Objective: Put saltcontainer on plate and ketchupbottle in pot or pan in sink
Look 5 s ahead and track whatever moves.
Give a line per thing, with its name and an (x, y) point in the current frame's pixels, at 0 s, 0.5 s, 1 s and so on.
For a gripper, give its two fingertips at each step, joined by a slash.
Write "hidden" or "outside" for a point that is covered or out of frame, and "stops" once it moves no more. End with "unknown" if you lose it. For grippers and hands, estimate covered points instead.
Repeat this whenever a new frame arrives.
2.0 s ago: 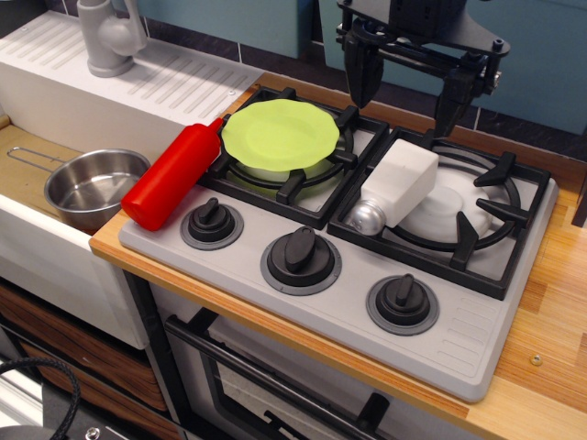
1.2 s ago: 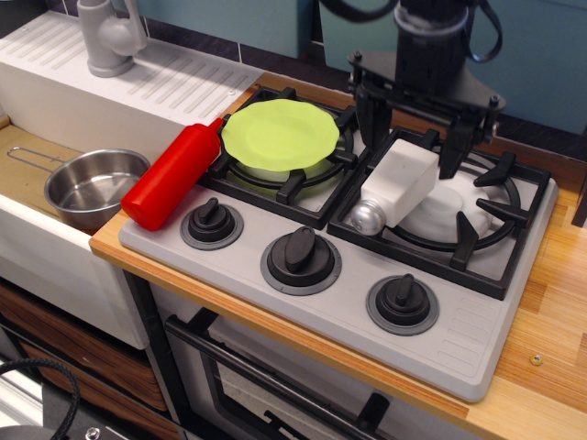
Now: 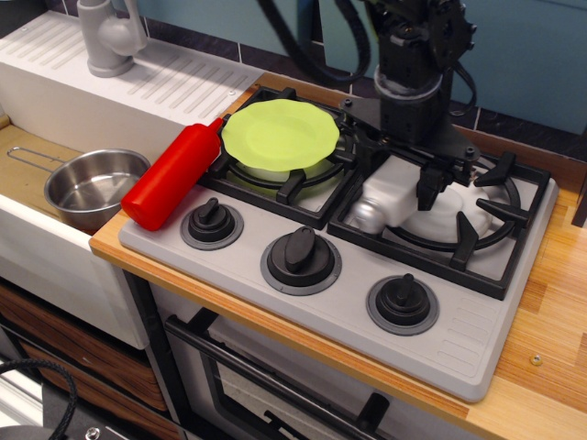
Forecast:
white salt shaker with silver cap: (394, 187) (400, 154) (363, 113) (306, 82) (295, 97) (285, 106) (291, 116) stops
black robot gripper: (365, 181)/(425, 209) (376, 152)/(433, 174) (339, 112)/(394, 133) (282, 82)/(330, 102) (272, 95)/(317, 116) (259, 100)/(305, 124) (260, 109)/(311, 137) (264, 93)/(319, 121) (270, 72)/(324, 104) (246, 74)/(300, 107) (199, 79)/(246, 120)

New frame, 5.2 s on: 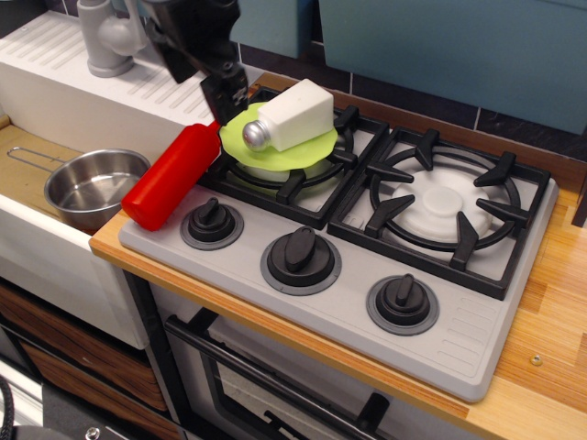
red ketchup bottle: (172, 175) (172, 175) (172, 175) (172, 175) (172, 175) (168, 179) (157, 153) (139, 107) (130, 113) (121, 137) (111, 155)
black robot gripper: (180, 82)/(225, 126) (148, 79)/(193, 118) (144, 112)/(193, 145) (149, 140)/(197, 168) (158, 163)/(205, 188) (155, 174)/(196, 198) (145, 147)/(186, 172) (129, 101)/(166, 129) (119, 96)/(152, 125) (106, 98)/(138, 128) (95, 99)/(126, 130)

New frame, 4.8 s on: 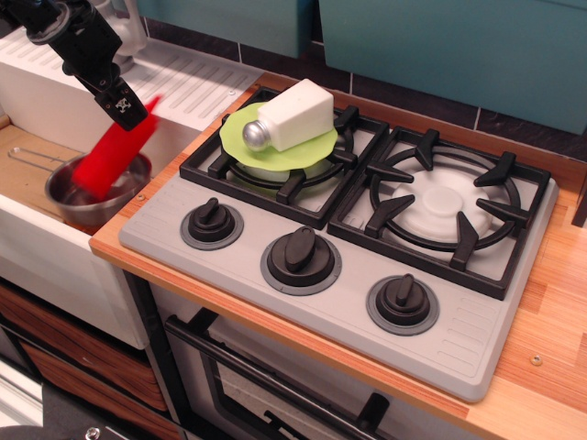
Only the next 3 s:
red ketchup bottle: (116, 152) (104, 158) stops
black robot gripper: (99, 99)/(129, 130) (88, 99)/(122, 131) (78, 60)/(111, 86) (77, 42)/(110, 69) (76, 25)/(110, 52) (75, 7)/(109, 35) (75, 4)/(109, 32)

